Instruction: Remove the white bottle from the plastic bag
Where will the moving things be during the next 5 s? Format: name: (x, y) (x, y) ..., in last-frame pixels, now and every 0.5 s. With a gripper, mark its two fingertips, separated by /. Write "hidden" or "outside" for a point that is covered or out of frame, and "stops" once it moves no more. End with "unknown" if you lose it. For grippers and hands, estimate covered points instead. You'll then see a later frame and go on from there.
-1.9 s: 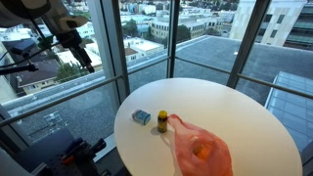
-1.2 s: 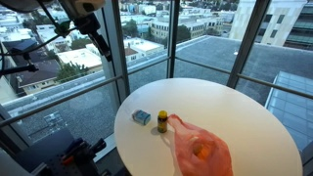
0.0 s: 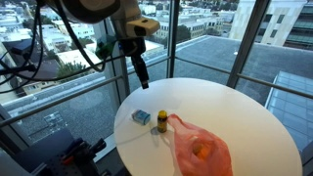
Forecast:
gripper: (145, 89)/(140, 77) (148, 89)/(143, 77) (167, 95)/(159, 82) (186, 111)/(174, 97) (195, 125)/(181, 109) (195, 125)/(181, 109) (195, 132)/(180, 117) (197, 146)/(180, 128) (199, 161)/(182, 141) (203, 163)/(186, 144) (203, 160)/(188, 142)

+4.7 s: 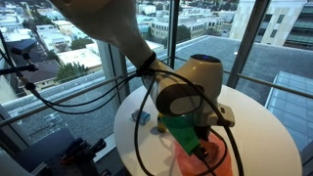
white bottle: hidden hidden hidden hidden hidden (195, 134) (190, 127) (175, 124) (155, 127) (147, 127) (143, 126)
red plastic bag: (202, 151) (202, 151) (202, 151) (202, 151) (202, 151) (202, 150) (202, 149) (198, 148) (196, 147) stops
gripper: (204, 163)/(187, 144) (202, 157)/(188, 139) (198, 153)/(185, 136) (198, 157)/(185, 140) (197, 154)/(190, 143) (199, 139)/(192, 130) (195, 130)/(187, 121) (179, 127)/(172, 118) (160, 131)/(154, 122) (151, 133)/(144, 124) (147, 129)/(141, 121)

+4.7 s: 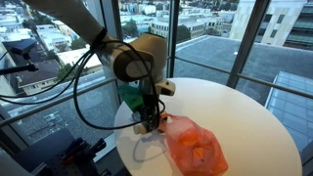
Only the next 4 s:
gripper: (149, 132)/(143, 123) (147, 128)/(141, 120) (147, 129)/(140, 121) (147, 129)/(140, 122) (149, 128)/(142, 121) (153, 128)/(145, 122) (153, 129)/(142, 119) (145, 126)/(134, 114) (152, 123)/(141, 109)

